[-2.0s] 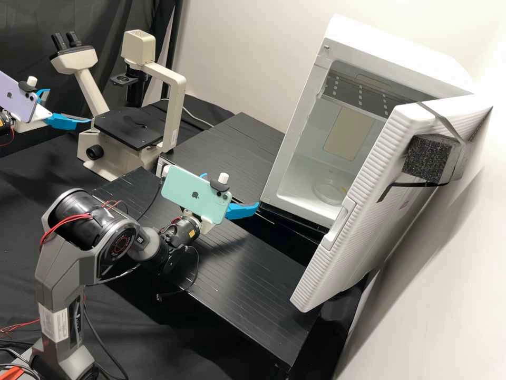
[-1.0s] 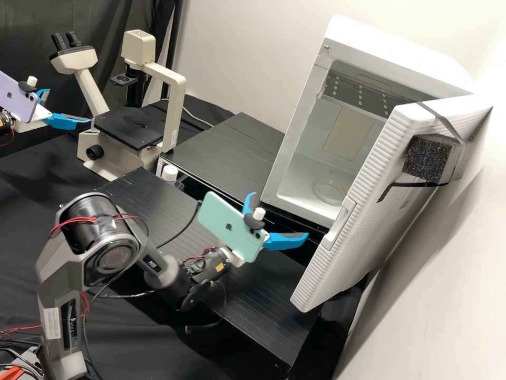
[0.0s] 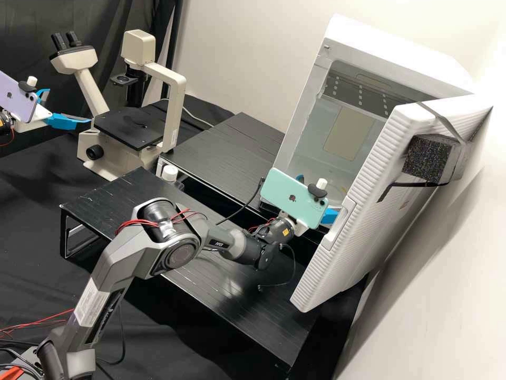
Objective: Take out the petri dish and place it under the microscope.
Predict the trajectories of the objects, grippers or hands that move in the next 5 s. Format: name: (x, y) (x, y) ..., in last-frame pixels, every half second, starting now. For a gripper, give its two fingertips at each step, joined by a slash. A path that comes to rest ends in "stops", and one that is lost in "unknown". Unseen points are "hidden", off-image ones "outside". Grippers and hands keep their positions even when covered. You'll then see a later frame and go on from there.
robot's right gripper: (354, 212)/(302, 178) (354, 213)/(303, 182) (357, 205)/(305, 179) (353, 209)/(301, 184) (355, 211)/(305, 183) (350, 206)/(316, 186) (350, 207)/(316, 187) (349, 207)/(316, 186) (350, 208)/(316, 186) (351, 207)/(317, 185) (357, 203)/(321, 179)

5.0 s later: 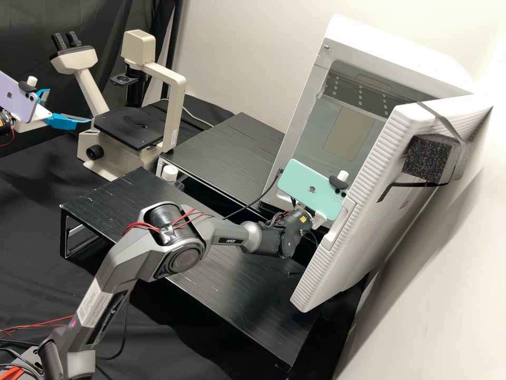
clear petri dish: (330, 181) (300, 193) (231, 180) (170, 155) (146, 130) (139, 124) (130, 121) (129, 121) (135, 120) stops
robot's right gripper: (357, 203)/(321, 179) (322, 210)/(286, 182) (260, 200)/(220, 175) (190, 155)/(144, 143) (172, 135)/(130, 125) (162, 123)/(122, 114) (148, 124)/(109, 117) (148, 122)/(110, 116) (155, 124)/(119, 117) (164, 127)/(111, 117) (163, 129)/(111, 120)

